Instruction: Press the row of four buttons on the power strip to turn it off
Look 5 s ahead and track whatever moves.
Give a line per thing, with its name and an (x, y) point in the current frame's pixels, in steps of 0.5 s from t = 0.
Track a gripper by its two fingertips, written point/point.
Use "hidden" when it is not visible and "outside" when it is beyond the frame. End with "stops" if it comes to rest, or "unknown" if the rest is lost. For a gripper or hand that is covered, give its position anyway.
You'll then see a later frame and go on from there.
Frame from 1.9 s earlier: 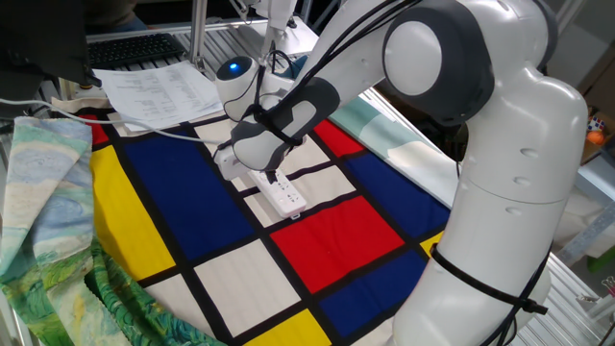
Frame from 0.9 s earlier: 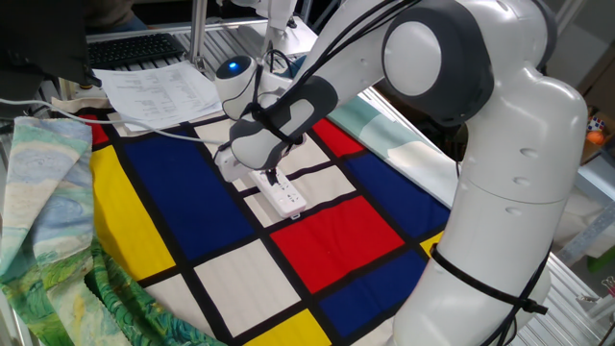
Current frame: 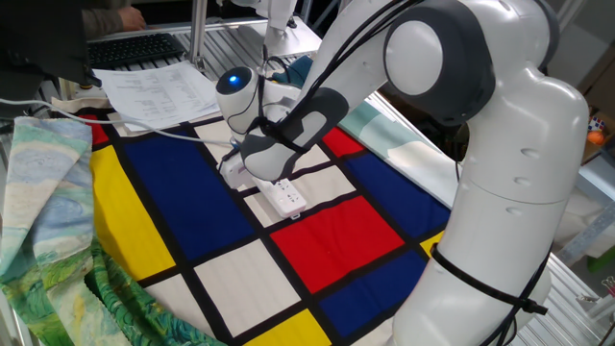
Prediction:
gripper: (276, 181)/(276, 181) (276, 182)/(276, 182) (276, 186)/(276, 186) (277, 186)/(277, 186) (277, 188)/(277, 188) (277, 189)/(277, 189) (276, 190)/(276, 190) (276, 189)/(276, 189) (279, 188)/(279, 188) (283, 184)/(283, 184) (285, 191)/(285, 191)

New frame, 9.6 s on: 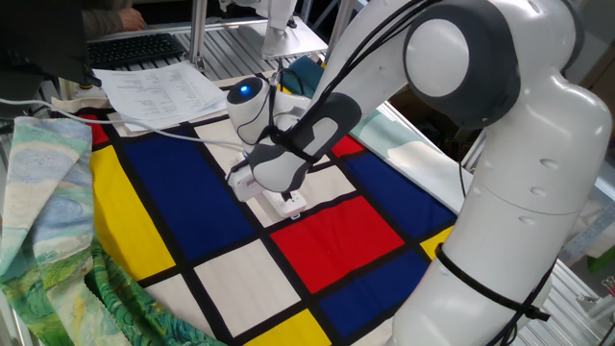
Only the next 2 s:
gripper: (288, 198)/(288, 198) (287, 192)/(287, 192) (283, 184)/(283, 184) (279, 175)/(279, 175) (281, 172)/(281, 172)

